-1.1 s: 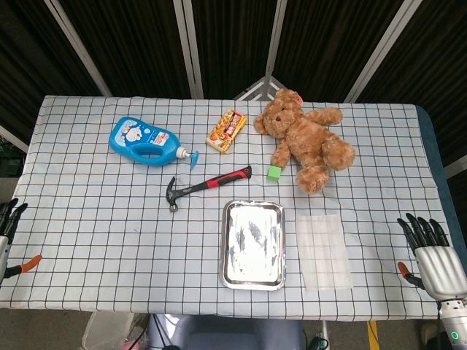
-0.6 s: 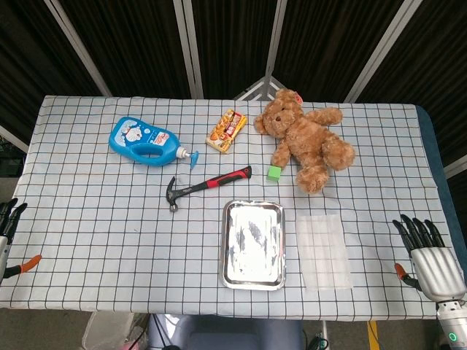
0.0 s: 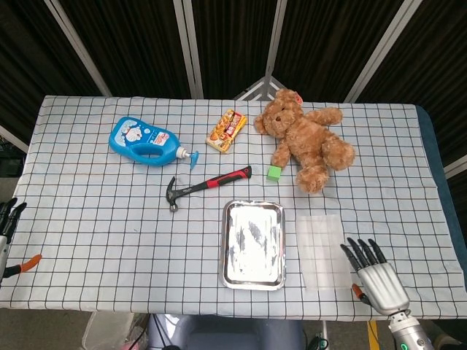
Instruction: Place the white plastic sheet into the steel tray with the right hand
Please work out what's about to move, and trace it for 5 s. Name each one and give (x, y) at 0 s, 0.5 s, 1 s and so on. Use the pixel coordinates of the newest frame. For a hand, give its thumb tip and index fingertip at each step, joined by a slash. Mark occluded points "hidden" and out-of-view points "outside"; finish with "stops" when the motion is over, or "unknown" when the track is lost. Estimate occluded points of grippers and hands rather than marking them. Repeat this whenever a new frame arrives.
white plastic sheet: (323, 252) (323, 252) (323, 252) (323, 251) (322, 249) (315, 242) (314, 238) (310, 234) (274, 239) (255, 241) (261, 240)
right robot hand: (353, 285)/(341, 245) (342, 297)/(327, 258) (347, 293)/(333, 255) (350, 289)/(338, 251) (349, 288)/(337, 249) (336, 277)/(326, 243) (331, 267)/(329, 262) (321, 254)/(319, 251) (280, 241)/(279, 239) (266, 250)/(265, 248) (278, 261)/(276, 258)

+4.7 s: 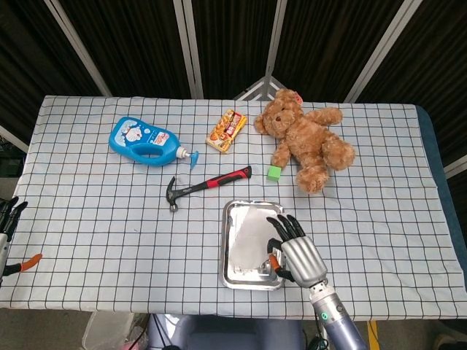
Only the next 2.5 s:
right robot hand: (271, 254)/(269, 252) (282, 265)/(281, 262) (276, 269)/(274, 266) (271, 271)/(268, 269) (273, 271)/(263, 258) (285, 267)/(270, 239)

